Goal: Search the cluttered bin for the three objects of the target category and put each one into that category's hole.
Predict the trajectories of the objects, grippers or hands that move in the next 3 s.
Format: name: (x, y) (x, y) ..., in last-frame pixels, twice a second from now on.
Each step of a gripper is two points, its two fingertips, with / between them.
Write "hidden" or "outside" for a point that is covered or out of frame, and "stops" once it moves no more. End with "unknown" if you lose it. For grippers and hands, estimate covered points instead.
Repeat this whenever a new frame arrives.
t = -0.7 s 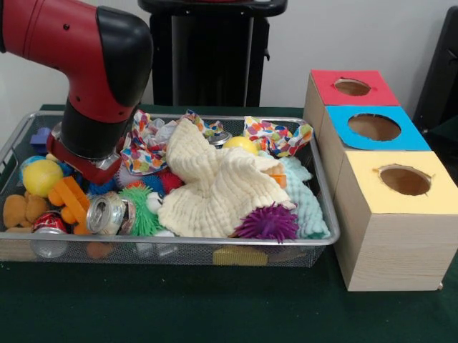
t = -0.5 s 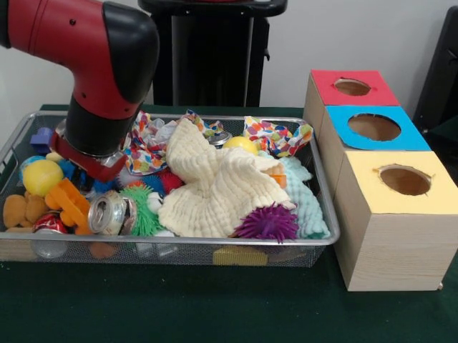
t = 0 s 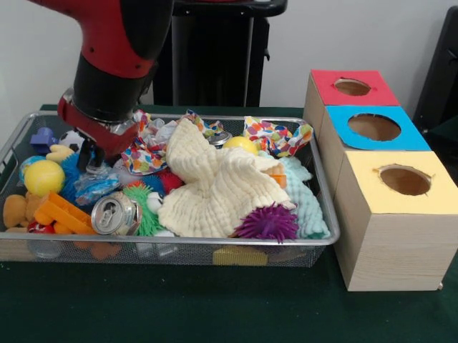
crumpled clear plastic bag with blue zipper: (97, 184) (95, 171) (110, 158) (129, 140) (155, 116) (205, 77) (229, 60)
yellow ball: (44, 179) (45, 179) (46, 179) (48, 179) (52, 181) (55, 184) (55, 184)
blue spiky ball: (84, 179) (87, 179) (88, 177) (90, 175) (92, 174) (95, 177) (95, 177)
gripper: (80, 172)/(80, 172) (77, 158)/(77, 158) (91, 147)/(91, 147) (114, 131)/(114, 131) (143, 102)/(143, 102) (191, 66)/(191, 66) (211, 53)/(211, 53)

